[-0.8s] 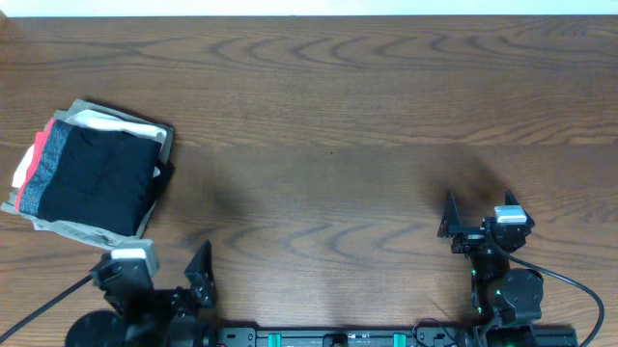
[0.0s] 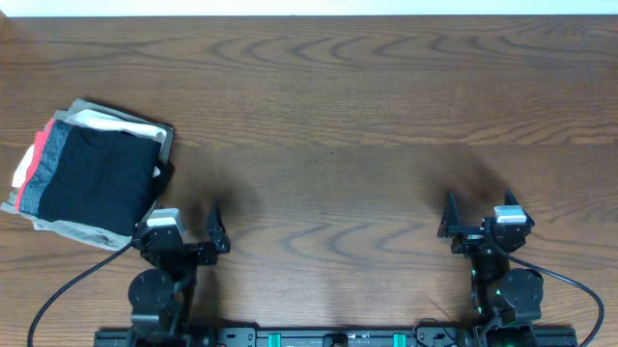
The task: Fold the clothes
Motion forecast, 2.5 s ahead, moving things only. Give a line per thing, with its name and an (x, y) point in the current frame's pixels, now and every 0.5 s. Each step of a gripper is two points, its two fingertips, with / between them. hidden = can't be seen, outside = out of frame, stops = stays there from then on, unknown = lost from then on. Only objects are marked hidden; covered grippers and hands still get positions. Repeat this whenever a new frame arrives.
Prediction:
robot's left gripper: (163, 208)/(215, 204) (166, 196)/(218, 194) stops

